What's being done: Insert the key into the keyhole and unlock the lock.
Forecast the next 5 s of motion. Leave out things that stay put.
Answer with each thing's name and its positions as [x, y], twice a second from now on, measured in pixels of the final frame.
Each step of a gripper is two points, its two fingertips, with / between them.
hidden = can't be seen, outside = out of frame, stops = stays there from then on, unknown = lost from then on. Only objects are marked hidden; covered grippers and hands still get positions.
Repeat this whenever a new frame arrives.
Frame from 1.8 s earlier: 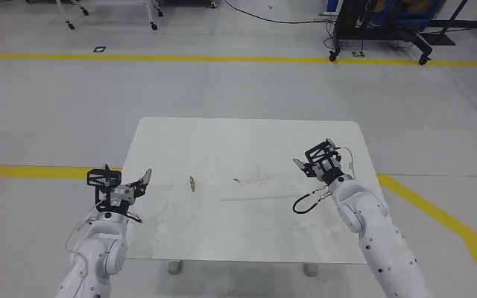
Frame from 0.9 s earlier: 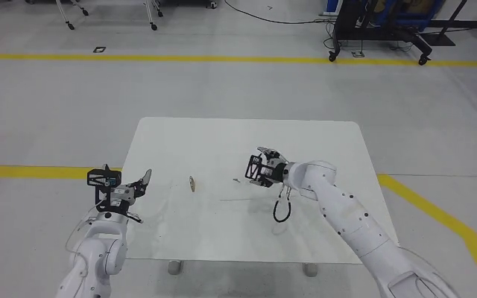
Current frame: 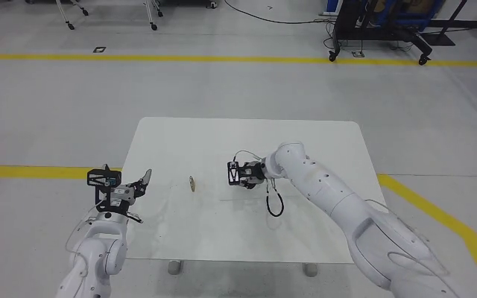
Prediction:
small silver key: hidden hidden [219, 171] [224, 168] [234, 169] [240, 170] [246, 171] [246, 169] [251, 162] [245, 157] [234, 153]
clear plastic sheet: [258, 175] [255, 176] [247, 168] [250, 165] [260, 167] [265, 168] [267, 172] [263, 194] [262, 203] stops
robot's left gripper: [106, 166]/[154, 171] [106, 166]/[154, 171] [106, 166]/[154, 171] [128, 165]/[174, 178] [181, 155]/[216, 183] [201, 159]/[230, 187] [206, 159]/[234, 186] [205, 157]/[234, 183] [167, 142]/[207, 163] [184, 150]/[210, 169] [200, 157]/[201, 167]
robot's right gripper: [235, 186]/[235, 175] [230, 181]/[229, 181] [219, 171]/[219, 171] [223, 168]/[223, 167] [234, 170]/[234, 169] [239, 169]/[239, 168] [246, 169]/[246, 169] [245, 169]/[245, 168] [253, 158]/[253, 158] [247, 156]/[247, 156] [246, 151]/[246, 151]

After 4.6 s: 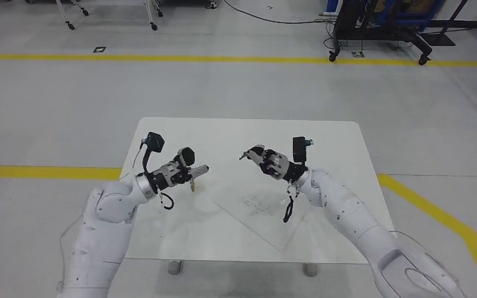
small silver key: [243, 156] [232, 152] [223, 149] [217, 156] [216, 157] [214, 161] [213, 165] [220, 175] [223, 178] [228, 172] [245, 163]
robot's left gripper: [192, 153]/[207, 170] [201, 156]/[198, 167] [214, 163]/[215, 172] [214, 159]/[214, 164] [216, 160]/[216, 160] [213, 158]/[213, 158] [209, 160]/[209, 160] [222, 176]/[223, 176] [222, 176]/[222, 176] [219, 169]/[222, 172] [179, 163]/[205, 168]
robot's right gripper: [247, 151]/[247, 151] [241, 156]/[241, 156] [230, 140]/[230, 140] [221, 149]/[221, 149] [220, 150]/[219, 150] [218, 156]/[217, 155] [224, 160]/[225, 156] [226, 179]/[229, 174] [223, 179]/[223, 178] [229, 175]/[229, 175] [253, 165]/[253, 165]

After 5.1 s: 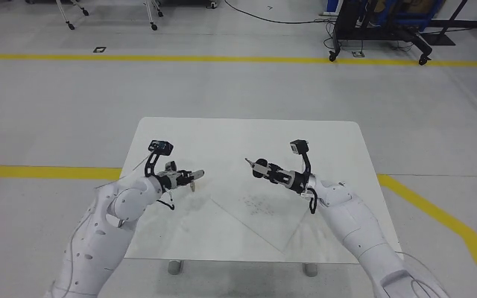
brass padlock: [192, 183] hidden hidden hidden hidden hidden hidden hidden hidden [199, 183] [206, 170]
robot's left gripper: [174, 167]/[205, 172] [180, 175]/[207, 179] [191, 180]/[191, 180] [193, 179]/[193, 179] [185, 181]/[201, 185] [193, 183]/[194, 183] [195, 179]/[195, 180] [195, 179]/[196, 180] [193, 179]/[199, 180] [195, 181]/[196, 182] [203, 171]/[203, 171]

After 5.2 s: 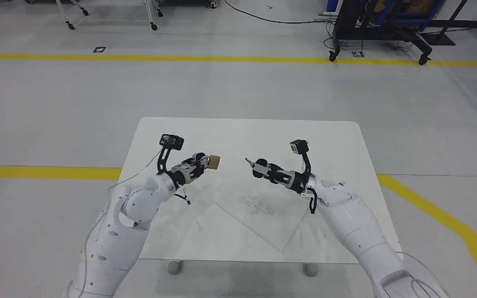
small silver key: [249, 162] [244, 156] [234, 144] [231, 139] [227, 144] [230, 149] [231, 150] [227, 146] [225, 146] [225, 148] [226, 153]
brass padlock: [211, 162] [214, 156] [228, 163] [223, 157] [215, 150] [215, 143] [216, 137] [217, 135] [218, 136] stops
robot's left gripper: [208, 159]/[208, 159] [211, 153]/[211, 153] [226, 160]/[226, 160] [223, 154]/[223, 154] [213, 140]/[213, 140] [220, 137]/[220, 137] [219, 132]/[219, 132] [218, 128]/[218, 127] [219, 132]/[219, 132] stops
robot's right gripper: [253, 166]/[252, 165] [247, 160]/[247, 160] [237, 146]/[237, 146] [232, 145]/[232, 145] [229, 147]/[229, 147] [232, 149]/[232, 149] [234, 155]/[234, 155] [230, 148]/[230, 148] [226, 148]/[226, 148] [226, 150]/[226, 150] [226, 157]/[226, 157]

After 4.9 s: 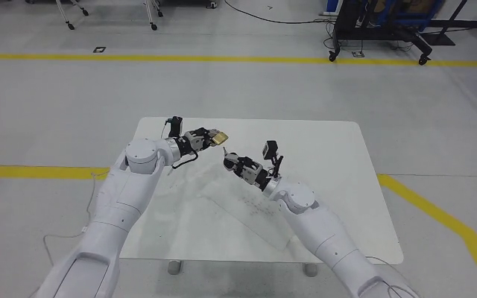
small silver key: [225, 152] [228, 156] [229, 157] [229, 158] [227, 169] [225, 172] [226, 167] [227, 164] [227, 163] [228, 159] [230, 157]
brass padlock: [219, 138] [221, 141] [223, 144] [225, 147] [223, 151] stops
robot's left gripper: [219, 132]/[219, 132] [222, 136]/[222, 136] [225, 141]/[225, 140] [226, 143]/[226, 143] [223, 147]/[223, 147] stops
robot's right gripper: [225, 154]/[225, 155] [228, 159]/[228, 159] [230, 157]/[230, 158] [230, 158]/[230, 158] [223, 175]/[223, 175] [224, 178]/[224, 178] [225, 170]/[225, 170] [225, 166]/[225, 167] [225, 165]/[225, 165] [227, 161]/[227, 161] [229, 158]/[229, 159]

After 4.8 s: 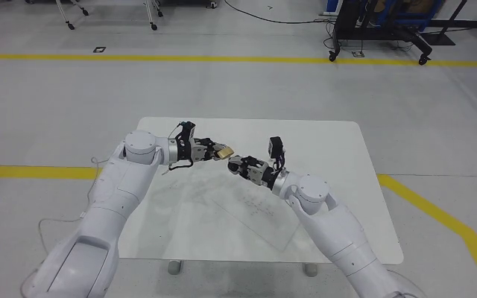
small silver key: [230, 157] [230, 156] [231, 156] [231, 155] [231, 145] [228, 146] [226, 146] [227, 146] [228, 151] [232, 164] [236, 177]
brass padlock: [224, 151] [225, 150] [225, 150] [226, 150] [224, 141] [222, 138] [222, 136] [224, 136] [225, 142] [228, 155] [232, 169]
robot's left gripper: [226, 148]/[226, 148] [226, 148]/[226, 148] [226, 148]/[226, 147] [226, 147]/[226, 147] [223, 138]/[223, 137] [223, 127]/[223, 127] [227, 129]/[227, 129] [228, 130]/[228, 129] [228, 128]/[227, 128] [221, 123]/[221, 122] [234, 143]/[234, 143]
robot's right gripper: [229, 158]/[229, 158] [231, 156]/[231, 156] [232, 152]/[232, 152] [231, 150]/[231, 157] [240, 142]/[236, 163] [249, 136]/[235, 167] [230, 142]/[225, 154] [226, 147]/[225, 148] [230, 143]/[230, 143] [233, 143]/[233, 144] [308, 126]/[277, 149]

